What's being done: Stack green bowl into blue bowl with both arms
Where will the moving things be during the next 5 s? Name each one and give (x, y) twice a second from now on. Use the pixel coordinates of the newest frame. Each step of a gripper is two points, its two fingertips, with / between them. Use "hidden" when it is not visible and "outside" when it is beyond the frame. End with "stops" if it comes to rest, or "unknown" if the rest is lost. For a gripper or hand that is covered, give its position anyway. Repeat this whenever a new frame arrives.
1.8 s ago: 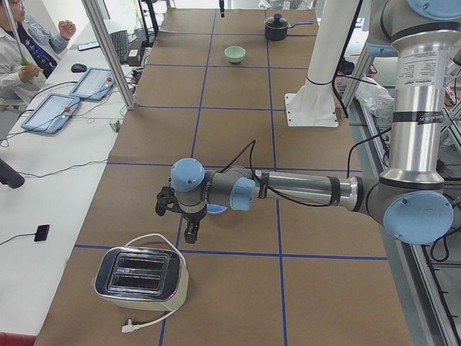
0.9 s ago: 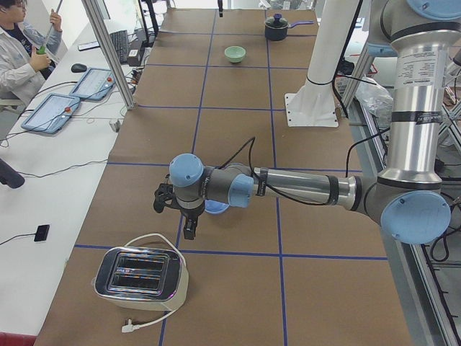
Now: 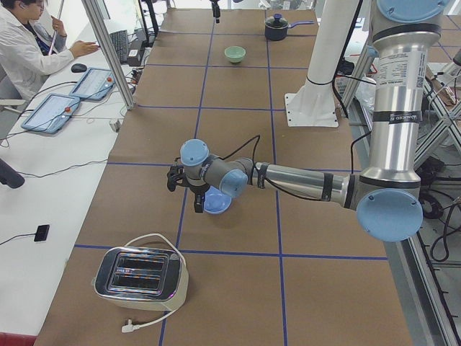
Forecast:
blue bowl: (215, 200) (215, 200) (215, 200) (215, 201) (214, 201) (213, 200) (212, 198) (208, 189) (205, 164) (203, 138) (204, 115)
robot's left gripper: (201, 209)/(204, 189) (204, 216)/(207, 196) (207, 219)/(210, 200) (210, 219)/(213, 202) (213, 216)/(214, 205) (213, 215)/(214, 208) (212, 211)/(213, 208) (208, 201)/(208, 200) (201, 176)/(201, 176) (203, 144)/(202, 143) (211, 123)/(211, 123)
robot's right gripper: (218, 23)/(215, 18) (221, 30)/(217, 24) (223, 34)/(219, 28) (224, 35)/(220, 30) (224, 35)/(220, 30) (224, 36)/(220, 31) stops

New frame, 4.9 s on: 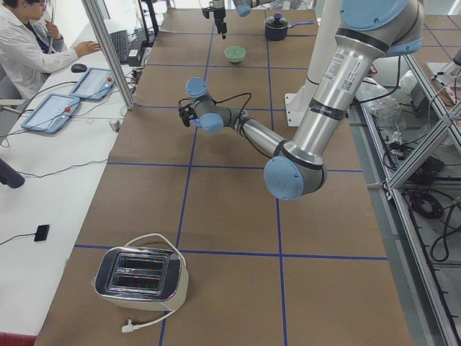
blue bowl: (202, 118) (212, 108) (220, 102) (224, 102) (226, 103) stops
robot's left gripper: (209, 127)/(209, 126) (218, 114)/(217, 114) (226, 111)/(226, 110) (229, 111)/(229, 110) (231, 111)/(230, 111) (231, 113)/(229, 106) (224, 110)/(221, 97) (211, 107)/(208, 93) stops
robot's right gripper: (224, 39)/(220, 34) (226, 40)/(221, 35) (227, 42)/(223, 37) (228, 42)/(223, 37) (229, 43)/(224, 39) (229, 44)/(224, 40) (230, 46)/(226, 41) (236, 50)/(231, 46) (236, 53)/(232, 50) stops

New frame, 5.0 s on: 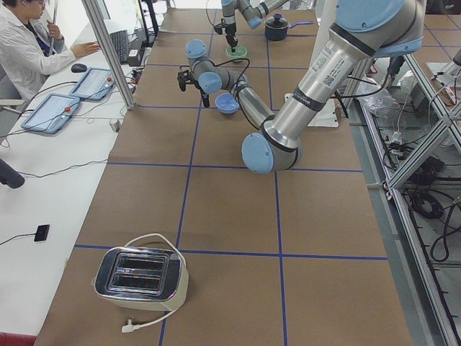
green bowl: (236, 53) (233, 52) (230, 51) (226, 52) (219, 58) (217, 69) (218, 83) (222, 90) (226, 95) stops
robot's left gripper: (207, 107)/(205, 92) (207, 107)/(205, 93) (206, 108)/(203, 93) (198, 118)/(197, 102) (190, 134)/(193, 117) (189, 151)/(193, 134) (189, 158)/(195, 141) stops
robot's right gripper: (234, 52)/(233, 51) (232, 51)/(232, 51) (230, 51)/(230, 50) (223, 49)/(223, 48) (216, 54)/(216, 54) (216, 68)/(215, 68) (218, 81)/(218, 81) (224, 90)/(224, 90) (227, 93)/(227, 92) stops

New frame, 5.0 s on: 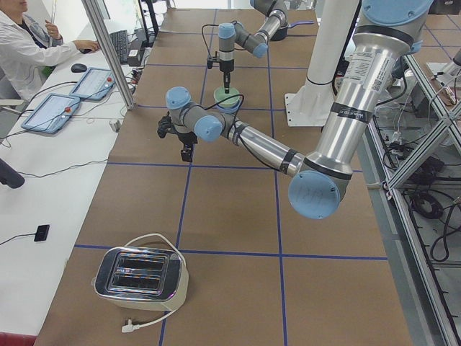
robot's left gripper: (190, 161)/(195, 144) (190, 161)/(195, 144) (190, 161)/(195, 144) (190, 161)/(195, 144) (190, 161)/(195, 144) (186, 163)/(192, 146) (170, 182)/(179, 164) (172, 202)/(181, 182) (178, 219)/(188, 197) (179, 233)/(189, 210) (184, 242)/(193, 218)
robot's right gripper: (227, 93)/(227, 93) (228, 94)/(228, 93) (228, 94)/(228, 93) (228, 94)/(227, 90) (222, 87)/(222, 82) (212, 73)/(212, 70) (208, 55)/(209, 51) (217, 45)/(218, 38) (226, 30)/(226, 22) (225, 15)/(226, 8) (228, 7)/outside

